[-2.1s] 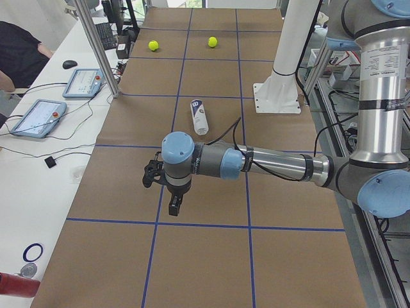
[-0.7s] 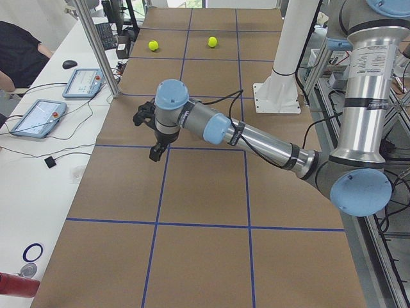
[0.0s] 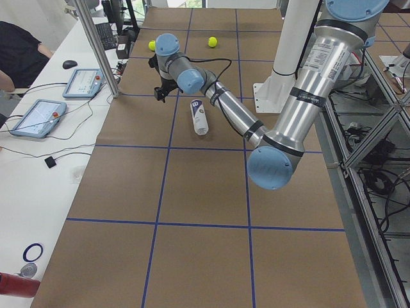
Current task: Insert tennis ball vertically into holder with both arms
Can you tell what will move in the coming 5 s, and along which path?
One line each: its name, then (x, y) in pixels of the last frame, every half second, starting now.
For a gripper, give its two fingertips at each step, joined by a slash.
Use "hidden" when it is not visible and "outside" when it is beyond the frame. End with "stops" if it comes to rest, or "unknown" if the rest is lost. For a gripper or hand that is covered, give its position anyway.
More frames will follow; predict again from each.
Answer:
robot's left gripper: (165, 101)/(181, 92) (179, 86)/(194, 81) (180, 89)/(195, 85) (184, 95)/(199, 92) (186, 98)/(200, 96) (188, 102)/(202, 100) (189, 104)/(204, 102) (189, 105)/(203, 103) stops

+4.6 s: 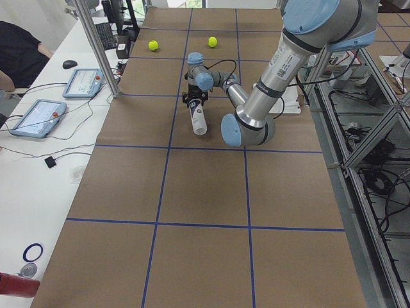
white tennis ball can: (198, 117) (195, 111) (193, 104) (193, 86) (191, 73) (185, 75) (180, 80) (184, 84) (188, 85) stops
robot's left gripper: (189, 107)/(202, 106) (189, 105)/(201, 104) (185, 92)/(197, 91) (182, 70)/(193, 68) (179, 55)/(191, 51) (172, 54)/(183, 49) (169, 65)/(180, 59) (174, 71)/(185, 65) (179, 74)/(189, 67) stops

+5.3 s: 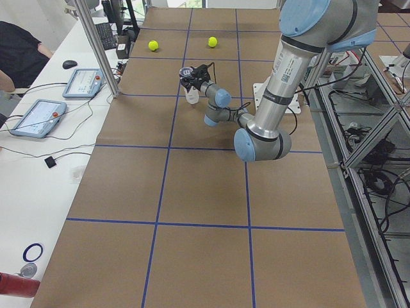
robot's left gripper: (180, 75)/(190, 68) (181, 76)/(191, 69) (182, 76)/(192, 70) (182, 75)/(192, 69) (182, 76)/(192, 69) (182, 77)/(193, 69) (182, 77)/(194, 69) (182, 76)/(195, 68) (183, 76)/(196, 68) (184, 73)/(196, 64) (182, 63)/(195, 54)

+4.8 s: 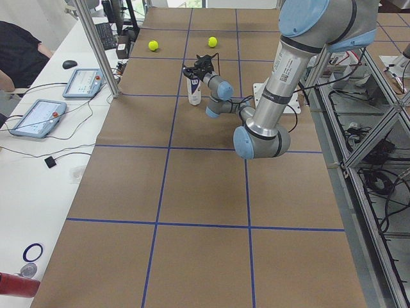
robot's left gripper: (183, 65)/(196, 57) (180, 58)/(194, 51) (184, 76)/(199, 69) (185, 90)/(199, 83) (185, 95)/(199, 88) stops
robot's right gripper: outside outside outside (202, 1)/outside (204, 9)/(205, 5) (205, 22)/(206, 17) (208, 32)/(208, 27) (210, 39)/(210, 33) (211, 41)/(210, 35) (211, 44)/(210, 38) (211, 46)/(211, 40)

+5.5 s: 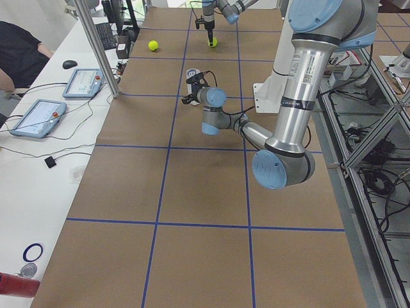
yellow tennis ball: (212, 42) (211, 40) (209, 37) (206, 33) (201, 28) (194, 23) (190, 20) stops
robot's left gripper: (185, 98)/(199, 90) (185, 98)/(199, 91) (184, 98)/(198, 91) (184, 100)/(198, 93) (184, 106)/(198, 98) (189, 107)/(202, 100) (193, 104)/(206, 98) (191, 99)/(204, 93) stops
robot's right gripper: (212, 47)/(211, 41) (212, 47)/(211, 41) (211, 45)/(211, 41) (207, 38)/(206, 35) (198, 30)/(198, 28) (191, 25)/(191, 23) (188, 21)/(186, 19) stops

